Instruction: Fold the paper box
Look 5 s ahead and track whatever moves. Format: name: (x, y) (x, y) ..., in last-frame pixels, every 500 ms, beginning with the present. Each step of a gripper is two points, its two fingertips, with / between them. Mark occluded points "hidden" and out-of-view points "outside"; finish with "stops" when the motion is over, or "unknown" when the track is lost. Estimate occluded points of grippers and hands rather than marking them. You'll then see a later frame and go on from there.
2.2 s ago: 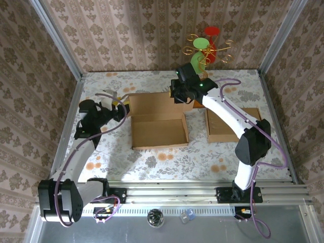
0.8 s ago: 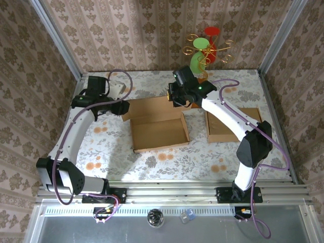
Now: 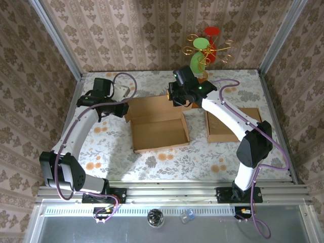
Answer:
brown cardboard box with hinged lid: (158, 124) (158, 123) (158, 123) (157, 124) (157, 127) (157, 130) (156, 131) (157, 130) (158, 131) (158, 134) (158, 134)
robot's left gripper: (126, 108)/(127, 109) (126, 110)/(127, 110) (126, 104)/(126, 104) (127, 104)/(127, 104) (130, 106)/(130, 106) (129, 109)/(130, 109) (129, 108)/(130, 108) (130, 107)/(130, 107) (131, 112)/(131, 112) (130, 119)/(131, 119) (129, 126)/(133, 126)
robot's right gripper: (169, 94)/(169, 95) (166, 96)/(167, 102) (192, 85)/(196, 95) (196, 95)/(200, 103) (186, 107)/(189, 116) (188, 110)/(190, 119) (187, 115)/(190, 125) (182, 116)/(183, 125) (182, 115)/(185, 121) (183, 117)/(187, 122) (183, 119)/(186, 123)

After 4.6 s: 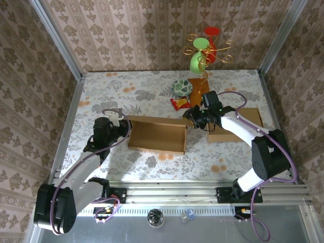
robot's left gripper: (130, 120)/(131, 120) (128, 128)/(133, 128) (128, 134)/(133, 132) (125, 141)/(131, 138) (122, 152)/(129, 146) (114, 132)/(123, 126) (122, 124)/(131, 121) (126, 133)/(134, 130) (128, 136)/(135, 134) stops
robot's right gripper: (183, 117)/(187, 122) (183, 120)/(186, 123) (183, 124)/(188, 128) (184, 126)/(190, 131) (184, 127)/(190, 132) (183, 126)/(190, 131) (182, 125)/(191, 131) (181, 130)/(189, 135) (181, 133)/(189, 138) (180, 133)/(185, 136) (182, 130)/(189, 135)

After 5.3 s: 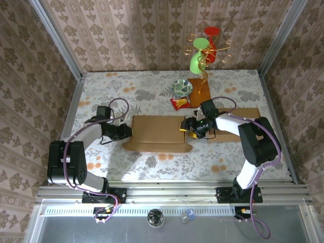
brown cardboard box with hinged lid: (157, 134) (155, 131) (153, 129) (152, 126) (151, 124) (150, 120) (155, 124) (159, 133) (160, 133) (160, 132) (159, 128)
robot's left gripper: (131, 135)/(132, 134) (128, 134)/(129, 133) (126, 133)/(127, 132) (124, 129)/(125, 128) (124, 128)/(125, 128) (118, 120)/(127, 118) (145, 112)/(155, 129) (150, 129)/(152, 149) (148, 129)/(149, 147) (147, 128)/(149, 139) (147, 125)/(150, 135)
robot's right gripper: (181, 129)/(189, 134) (177, 127)/(184, 132) (171, 126)/(177, 131) (167, 119)/(171, 125) (164, 117)/(168, 123) (166, 115)/(169, 122) (174, 117)/(177, 126) (178, 124)/(181, 134) (177, 126)/(180, 136) (178, 125)/(181, 137) (192, 109)/(194, 122)

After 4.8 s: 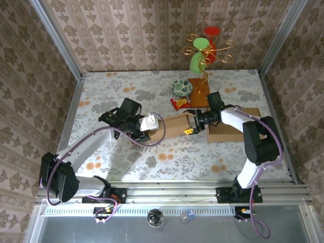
robot's left gripper: (147, 126)/(149, 136) (147, 124)/(150, 134) (149, 124)/(152, 133) (150, 123)/(154, 132) (150, 122)/(154, 131) (150, 122)/(154, 131) (151, 123)/(154, 130) (152, 127)/(153, 134) stops
robot's right gripper: (182, 118)/(184, 131) (203, 101)/(205, 113) (176, 118)/(183, 126) (175, 117)/(181, 126) (174, 116)/(178, 124) (174, 117)/(178, 123) (173, 115)/(179, 123) (205, 98)/(212, 101) (192, 117)/(200, 116) (191, 117)/(195, 115) (193, 118)/(193, 117)

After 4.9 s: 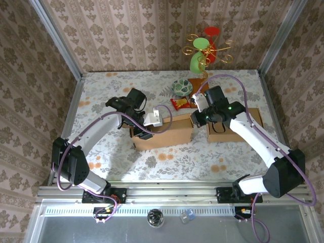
robot's left gripper: (151, 128)/(152, 136) (151, 127)/(152, 135) (151, 127)/(153, 135) (150, 122)/(153, 132) (147, 119)/(153, 130) (141, 108)/(148, 118) (121, 125)/(129, 129) (121, 125)/(128, 128) (125, 127)/(127, 127) (128, 128)/(128, 128) (129, 125)/(129, 125)

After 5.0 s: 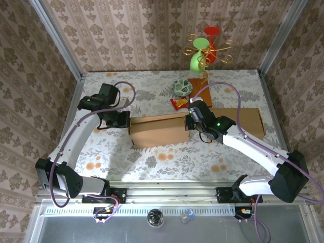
brown cardboard box with hinged lid: (159, 131) (160, 131) (161, 131) (164, 133) (167, 134) (167, 133) stops
robot's left gripper: (129, 125)/(129, 125) (129, 126)/(129, 126) (130, 126)/(130, 126) (134, 128)/(134, 128) (136, 128)/(136, 128) (136, 129)/(137, 129) (133, 131)/(139, 132) (132, 133)/(140, 132) (131, 134)/(138, 129) (137, 135)/(141, 132) (138, 134)/(141, 133)
robot's right gripper: (189, 118)/(189, 118) (189, 118)/(189, 118) (189, 118)/(189, 118) (188, 121)/(198, 123) (194, 114)/(198, 130) (194, 116)/(195, 128) (194, 117)/(195, 126) (194, 118)/(195, 127) stops

